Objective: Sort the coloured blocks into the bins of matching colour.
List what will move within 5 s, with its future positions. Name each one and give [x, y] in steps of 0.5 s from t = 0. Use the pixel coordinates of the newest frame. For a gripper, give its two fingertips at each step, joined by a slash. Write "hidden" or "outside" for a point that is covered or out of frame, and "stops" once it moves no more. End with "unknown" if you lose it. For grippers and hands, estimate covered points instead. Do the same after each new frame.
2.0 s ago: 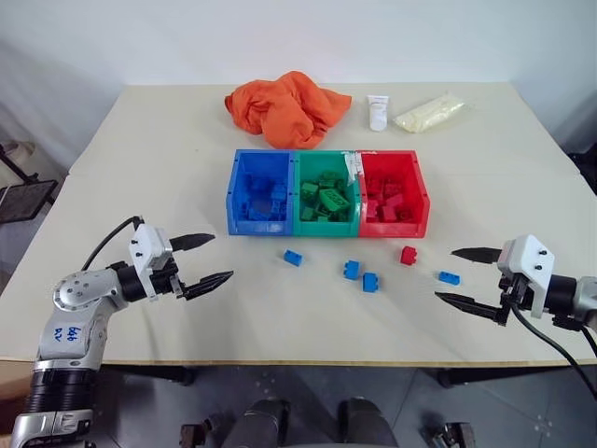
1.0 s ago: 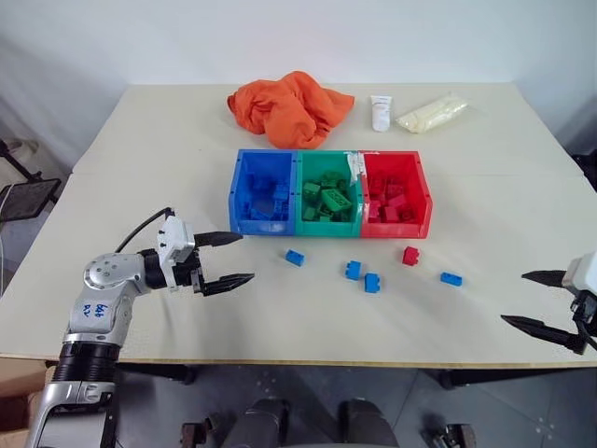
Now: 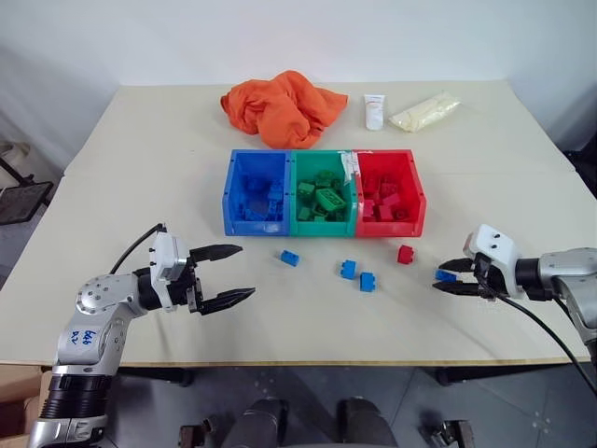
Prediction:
blue block: [446, 276] [363, 232] [281, 188] [246, 191] [242, 189] [248, 189] stops
red block: [406, 255] hidden hidden hidden [394, 250] [398, 252] [402, 253] [401, 252] [393, 234] [384, 208] [383, 188]
blue block: [368, 282] [362, 281] [357, 280] [355, 280] [355, 279] [361, 280] stops
blue block: [289, 258] [284, 258] [278, 259] [277, 259] [277, 259] [284, 258] stops
left gripper: [243, 248]/[256, 289] [245, 244]/[259, 285] [247, 240]/[262, 281] [249, 238]/[263, 278] [252, 237]/[264, 278] [249, 244]/[260, 284] [254, 242]/[265, 283] [253, 243]/[265, 284] [253, 242]/[265, 282] stops
right gripper: [437, 267]/[432, 285] [359, 224]/[352, 239] [280, 181]/[273, 193] [278, 176]/[269, 198] [349, 216]/[344, 247] [440, 260]/[432, 288] [409, 245]/[395, 266] [402, 245]/[391, 259] [405, 236]/[392, 258] [411, 221]/[398, 252] [451, 236]/[437, 275]

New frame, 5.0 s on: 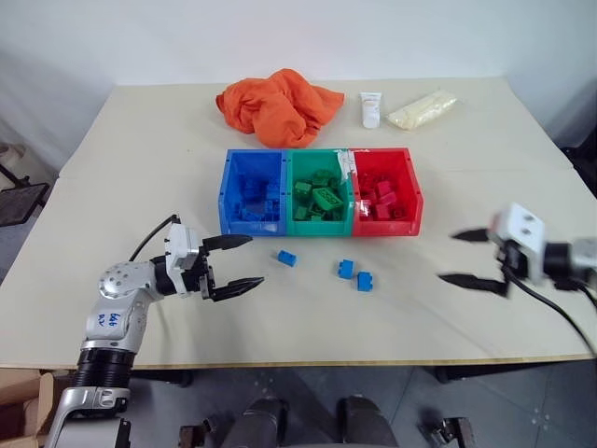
blue block: [252, 188] [253, 188] [250, 188] [247, 189] [244, 189] [237, 189] [238, 189] [247, 189] stops
red block: [383, 188] [384, 188] [382, 188] hidden hidden [368, 186] [369, 186] [378, 189] [381, 189] [380, 189] hidden
blue block: [365, 281] [365, 281] [363, 281] [320, 236] [278, 191] [242, 199] [243, 199] [253, 198] stops
blue block: [345, 269] [346, 269] [343, 269] [341, 269] [340, 269] [333, 269] [334, 268] [341, 270] [343, 270] [344, 266] [315, 218]
blue block: [286, 258] [287, 258] [285, 258] [283, 259] [281, 259] [274, 261] [274, 260] [283, 259] stops
left gripper: [253, 238]/[265, 278] [254, 249]/[265, 291] [254, 259]/[266, 301] [252, 249]/[265, 291] [251, 240]/[265, 281] [247, 244]/[262, 285] [245, 241]/[261, 281] [241, 245]/[254, 286] stops
right gripper: [451, 236]/[437, 275] [402, 254]/[394, 292] [359, 266]/[356, 301] [320, 223]/[313, 253] [281, 179]/[271, 204] [240, 156]/[223, 197] [319, 208]/[320, 252] [409, 266]/[403, 306] [353, 257]/[345, 293] [340, 257]/[336, 274] [315, 207]/[307, 231]

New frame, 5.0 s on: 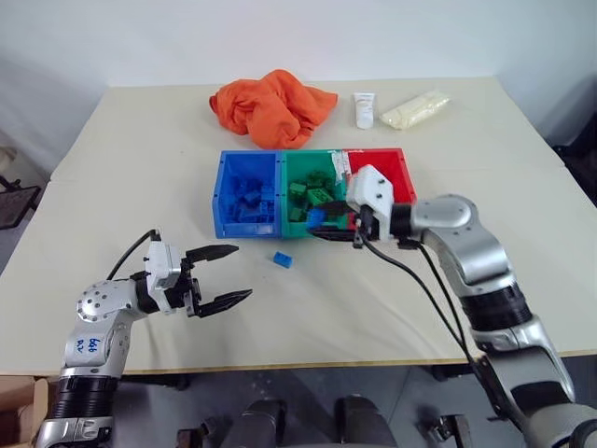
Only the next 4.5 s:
blue block: [246, 189] [234, 190] [234, 190] [237, 189] [251, 187] [254, 186] [263, 185] [263, 184] [263, 184] [254, 185]
red block: hidden [367, 185] hidden [368, 186] [384, 188] [387, 188] [396, 189] [396, 189] [396, 189] [387, 187]
blue block: [252, 198] hidden [240, 200] [243, 198] [257, 195] [259, 194] [268, 193] [268, 192] [267, 193] [258, 193]
blue block: [315, 218] [244, 192] [240, 217] [243, 218] [256, 216] [258, 215] [267, 214] [266, 213] [266, 213] [255, 213]
blue block: [283, 259] [272, 261] [272, 261] [274, 260] [286, 258] [289, 258] [295, 257] [299, 259] [269, 182] [264, 189]
left gripper: [239, 247]/[253, 290] [240, 248]/[254, 291] [239, 250]/[254, 291] [216, 262]/[235, 301] [211, 262]/[235, 299] [249, 252]/[271, 285] [289, 237]/[308, 270] [301, 248]/[309, 265] [266, 166]/[285, 182] [261, 178]/[285, 215]
right gripper: [315, 207]/[307, 231] [243, 178]/[234, 203] [248, 154]/[234, 199] [345, 217]/[345, 262] [372, 229]/[370, 273] [383, 235]/[378, 279] [393, 240]/[382, 283] [400, 239]/[387, 282] [405, 234]/[390, 277] [408, 233]/[393, 276]

